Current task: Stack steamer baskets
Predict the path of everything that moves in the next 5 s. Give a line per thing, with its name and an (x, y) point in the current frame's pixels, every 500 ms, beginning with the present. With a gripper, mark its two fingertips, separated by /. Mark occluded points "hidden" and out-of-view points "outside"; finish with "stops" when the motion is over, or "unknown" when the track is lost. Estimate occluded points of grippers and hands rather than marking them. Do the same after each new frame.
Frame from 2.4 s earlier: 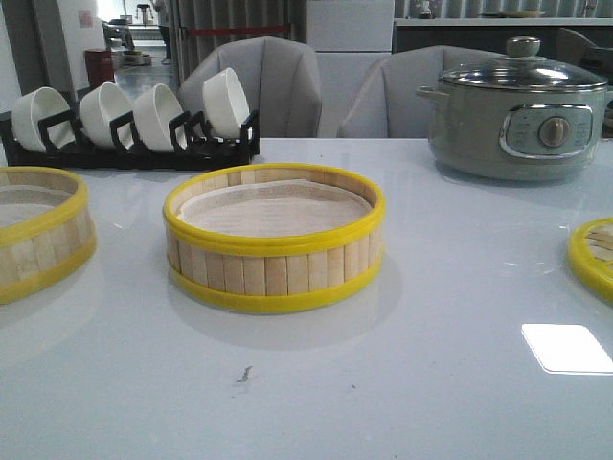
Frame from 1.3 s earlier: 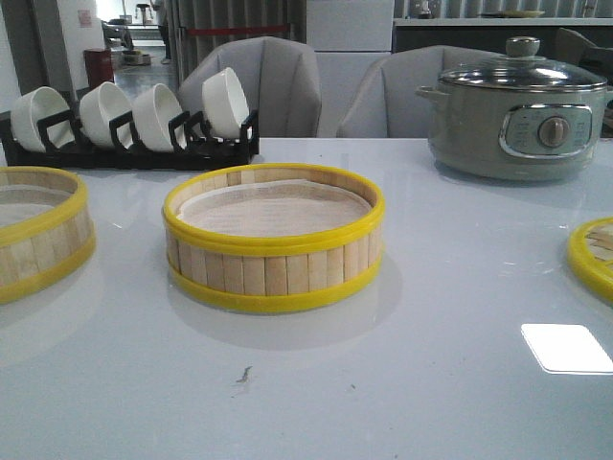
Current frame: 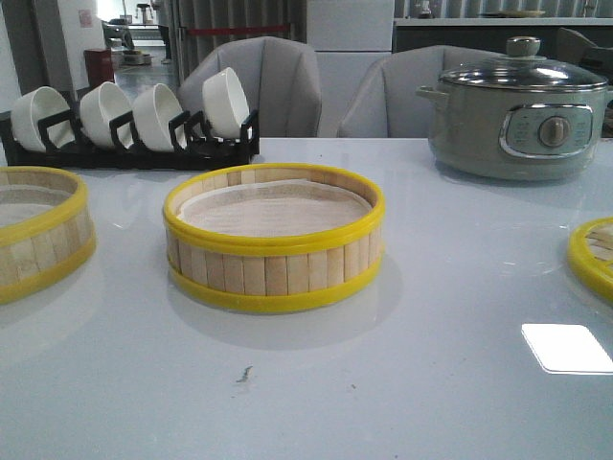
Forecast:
bamboo steamer basket with yellow rims: (38, 233) (38, 233) (38, 233) (38, 233) (39, 235) (44, 219) (85, 152) (217, 125) (261, 172) (265, 181) (266, 181)
robot's left gripper: outside outside outside (26, 171)/(80, 168) (62, 247)/(110, 244) (75, 248)/(88, 247) (153, 112)/(166, 112) (320, 112)/(334, 113) (372, 183)/(385, 186) (372, 190)/(385, 194) (359, 181)/(403, 192)

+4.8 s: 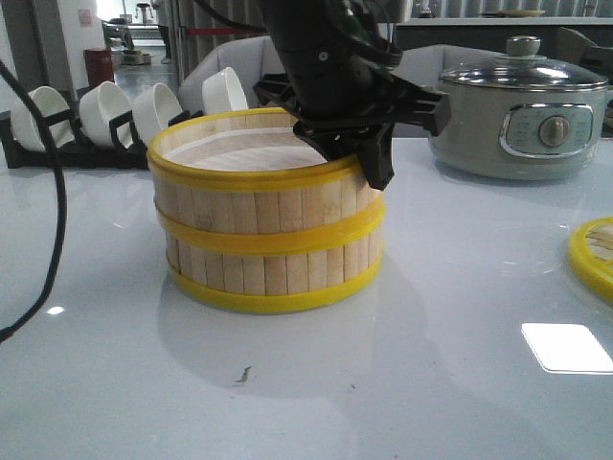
robot's left gripper: (369, 187)/(389, 192) (357, 135)/(407, 145) outside outside outside outside outside outside stops

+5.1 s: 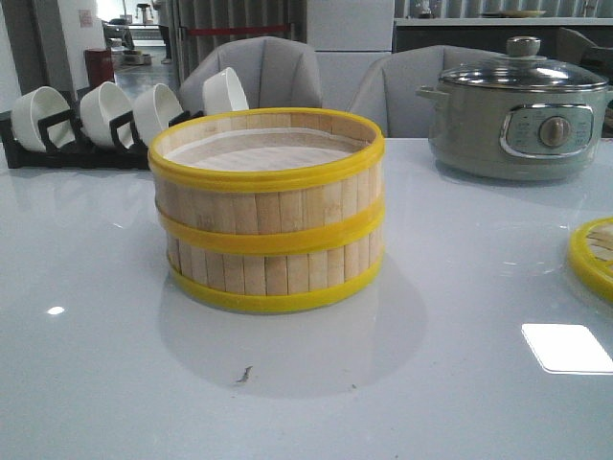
woven steamer lid with yellow rim: (595, 257) (595, 257) (595, 257) (595, 257) (595, 257) (592, 256) (566, 142) (441, 107) (289, 109) (269, 124) (266, 136)
robot's right gripper: outside outside outside outside outside outside outside outside (284, 16)/(309, 14) (268, 38)/(292, 37) (264, 50)/(287, 49)

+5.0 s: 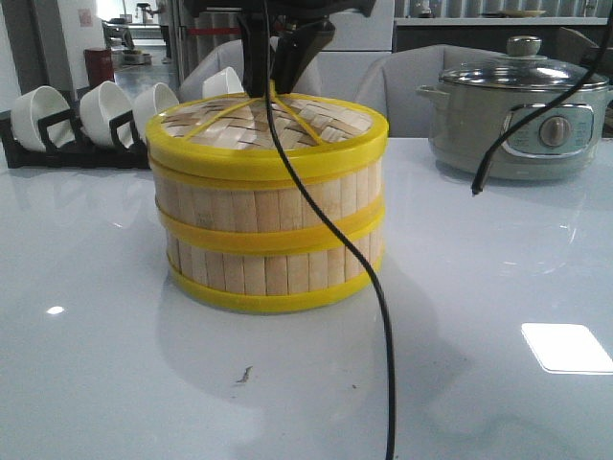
robot's right gripper: (264, 50)/(287, 49) (258, 50)/(291, 48) outside outside outside outside outside outside stops

